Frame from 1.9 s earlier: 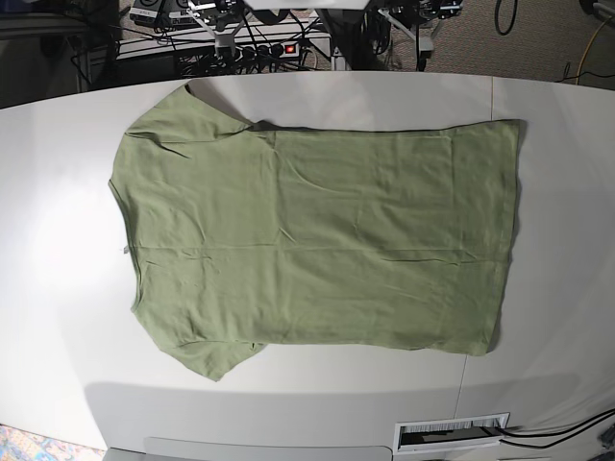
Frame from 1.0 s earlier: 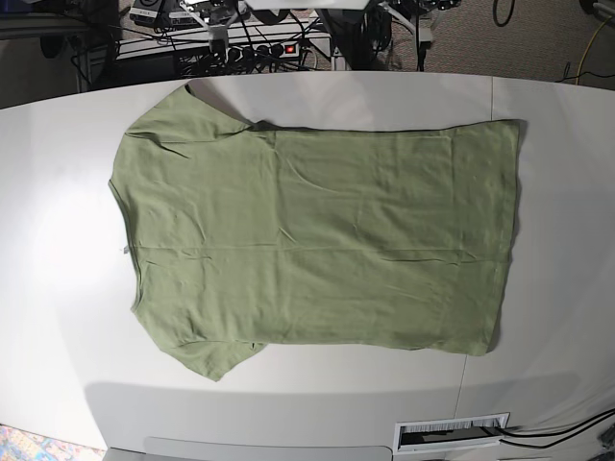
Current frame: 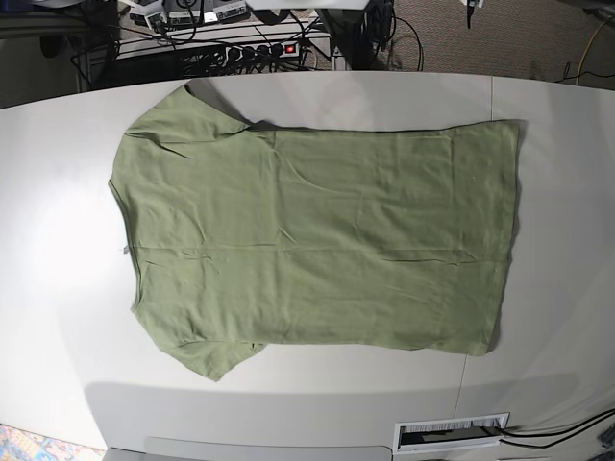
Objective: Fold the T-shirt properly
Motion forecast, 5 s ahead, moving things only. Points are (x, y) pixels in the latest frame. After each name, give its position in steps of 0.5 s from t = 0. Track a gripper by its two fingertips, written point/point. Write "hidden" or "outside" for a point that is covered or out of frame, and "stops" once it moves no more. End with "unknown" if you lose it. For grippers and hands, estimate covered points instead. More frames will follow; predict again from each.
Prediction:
robot's left gripper: outside outside outside (494, 32)/(493, 31) (495, 91)/(494, 90) (477, 105)/(469, 96) (493, 122)/(485, 110) (481, 134)/(475, 121) (473, 135)/(472, 133) (485, 123)/(485, 122) (485, 123)/(485, 122)
robot's right gripper: outside outside (136, 18)/(135, 19) (116, 65)/(115, 65) (112, 88)/(111, 89) (96, 112)/(96, 112) (100, 109)/(93, 116) (99, 109)/(92, 115) (96, 108)/(89, 114) (101, 93)/(96, 100) (145, 82)/(132, 102)

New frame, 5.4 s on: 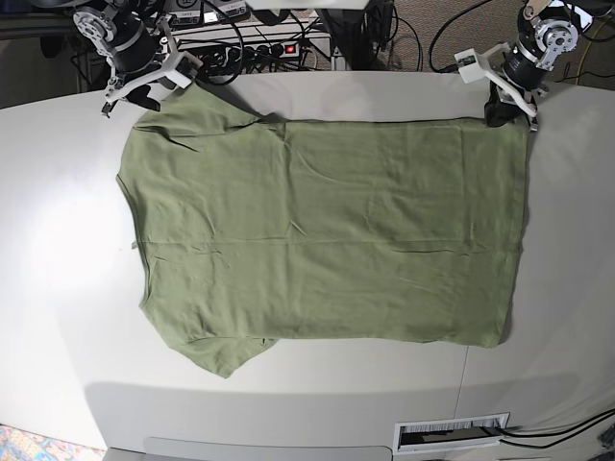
olive green T-shirt: (321, 229) (321, 229) (321, 229) (321, 224) (323, 212) (324, 200) (321, 207) (321, 216) (327, 229) stops
robot's left gripper: (485, 123)/(485, 122) (485, 123)/(485, 122) (484, 123)/(484, 122) (484, 123)/(484, 122) (492, 117)/(492, 116) (498, 92)/(498, 91) (501, 113)/(501, 112) (506, 173)/(506, 172) (512, 203)/(511, 202) (515, 219)/(515, 218) (515, 220)/(506, 212)
robot's right gripper: (160, 84)/(146, 105) (154, 84)/(140, 105) (163, 100)/(148, 120) (151, 111)/(150, 112) (148, 96)/(147, 97) (146, 75)/(145, 76) (146, 100)/(145, 101) (148, 132)/(147, 134) (143, 162)/(142, 163) (141, 180)/(140, 181) (143, 182)/(130, 190)

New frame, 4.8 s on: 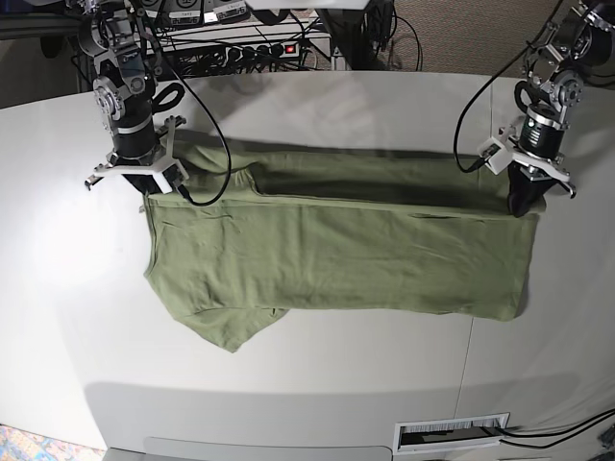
olive green T-shirt: (326, 233) (322, 232) (322, 232) (322, 232) (323, 232) (326, 232) (325, 232) (324, 222) (324, 202) (329, 187) (330, 184)
robot's left gripper: (513, 218)/(512, 217) (515, 220)/(506, 212) (501, 215)/(499, 213) (478, 206)/(478, 205) (463, 196)/(463, 195) (470, 207)/(470, 206) (486, 190)/(485, 189) (484, 168)/(483, 167) (479, 124)/(479, 123) (483, 114)/(482, 113) (490, 181)/(490, 180)
robot's right gripper: (138, 186)/(137, 187) (137, 187)/(123, 195) (159, 177)/(158, 178) (164, 180)/(163, 181) (157, 173)/(157, 173) (152, 177)/(151, 178) (154, 167)/(153, 168) (135, 146)/(135, 147) (131, 119)/(131, 119) (126, 133)/(126, 134) (122, 146)/(121, 147)

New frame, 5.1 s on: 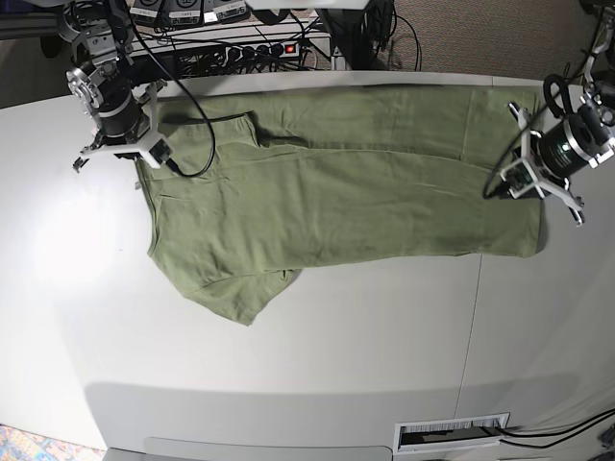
robot's left gripper: (499, 199)/(498, 197) (544, 257)/(530, 247) (545, 278)/(528, 270) (545, 263)/(527, 257) (521, 258)/(511, 255) (521, 250)/(519, 249) (509, 259)/(507, 259) (509, 255)/(507, 254) stops
robot's right gripper: (126, 150)/(126, 150) (127, 163)/(127, 163) (129, 162)/(126, 165) (129, 162)/(126, 165) (129, 162)/(125, 166) (127, 207)/(122, 210) (153, 242)/(140, 247) (158, 286)/(146, 290) (175, 272)/(160, 277) (187, 285)/(171, 290) (190, 280)/(175, 284)

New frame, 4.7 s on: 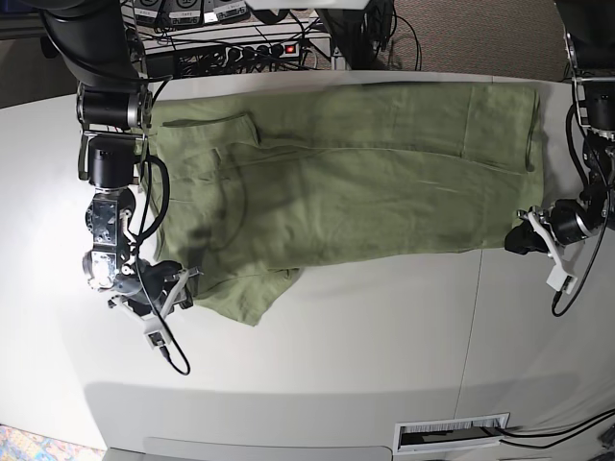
olive green T-shirt: (327, 183) (327, 183) (327, 182) (334, 181) (335, 178) (322, 165) (311, 161) (311, 153) (314, 148) stops
robot's left gripper: (508, 251)/(506, 251) (509, 251)/(507, 250) (521, 251)/(519, 251) (546, 257)/(545, 256) (536, 219)/(535, 219) (533, 177)/(532, 177) (531, 158)/(530, 158) (532, 157)/(531, 156) (537, 145)/(536, 144) stops
robot's right gripper: (186, 292)/(170, 298) (190, 276)/(178, 280) (183, 269)/(182, 269) (188, 281)/(187, 281) (187, 279)/(186, 279) (178, 250)/(177, 251) (155, 286)/(154, 286) (157, 274)/(157, 275) (169, 253)/(168, 254) (175, 262)/(174, 263) (174, 239)/(173, 240)

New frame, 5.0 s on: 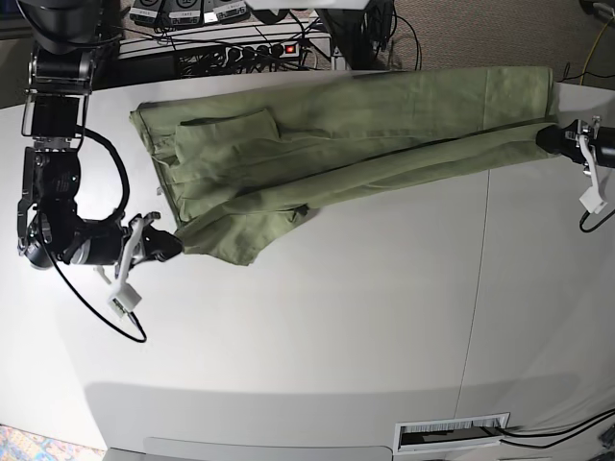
olive green T-shirt: (316, 145) (315, 144) (316, 143) (321, 141) (321, 141) (321, 141) (321, 141) (323, 145) (315, 167) (309, 176) (308, 176)
robot's left gripper: (538, 145)/(537, 145) (538, 145)/(537, 144) (538, 145)/(537, 145) (538, 145)/(537, 145) (538, 145)/(537, 145) (538, 145)/(537, 145) (540, 146)/(535, 144) (541, 147)/(533, 144) (539, 158)/(529, 154) (541, 172)/(531, 168) (524, 157)/(516, 154)
robot's right gripper: (174, 239)/(173, 240) (156, 239)/(156, 239) (164, 238)/(163, 239) (168, 203)/(168, 203) (158, 199)/(157, 200) (211, 210)/(203, 218) (251, 196)/(250, 197) (265, 150)/(264, 152) (249, 180)/(248, 182) (239, 192)/(238, 193) (239, 192)/(238, 193)

